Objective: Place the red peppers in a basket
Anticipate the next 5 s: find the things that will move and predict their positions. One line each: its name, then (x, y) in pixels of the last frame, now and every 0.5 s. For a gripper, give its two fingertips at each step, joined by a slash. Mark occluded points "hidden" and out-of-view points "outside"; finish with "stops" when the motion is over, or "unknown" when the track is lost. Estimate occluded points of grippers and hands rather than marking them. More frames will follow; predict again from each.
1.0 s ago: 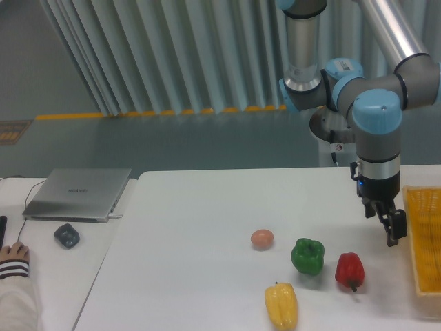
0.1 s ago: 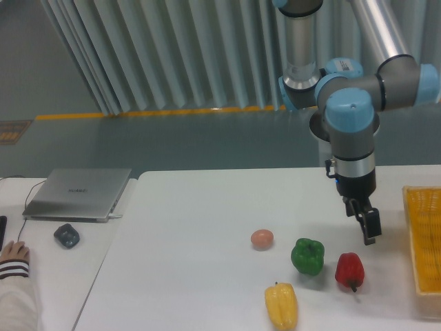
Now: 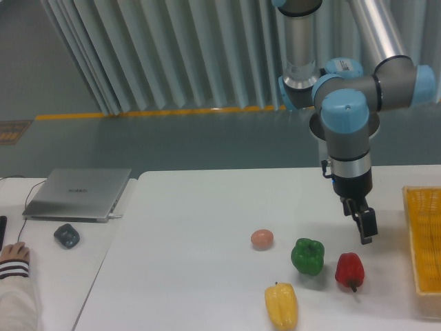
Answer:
gripper: (365, 242)/(349, 216) (361, 241)/(343, 216) (360, 246)/(333, 224) (363, 258)/(328, 242) (380, 276)/(336, 270) (393, 289)/(349, 286) (383, 293)/(341, 291) (381, 295)/(339, 294) (379, 296)/(337, 295) (372, 299)/(339, 297) (369, 298)/(341, 297)

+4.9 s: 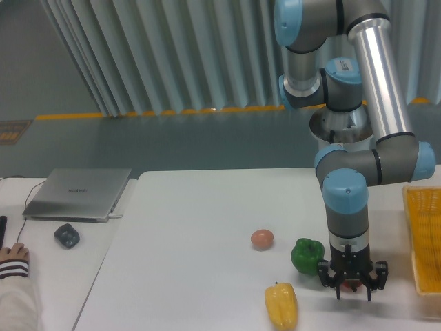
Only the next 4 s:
red bell pepper: (350, 270) (350, 270) (350, 272) (365, 276) (370, 270) (385, 249) (411, 230) (431, 221) (437, 235)
gripper: (370, 299)/(341, 297) (365, 297)/(340, 295) (361, 297)/(345, 296) (356, 294)/(349, 294) (354, 292)/(349, 292) (360, 265)/(357, 265) (378, 240)/(376, 238) (407, 226)/(405, 224) (438, 230)/(402, 207)

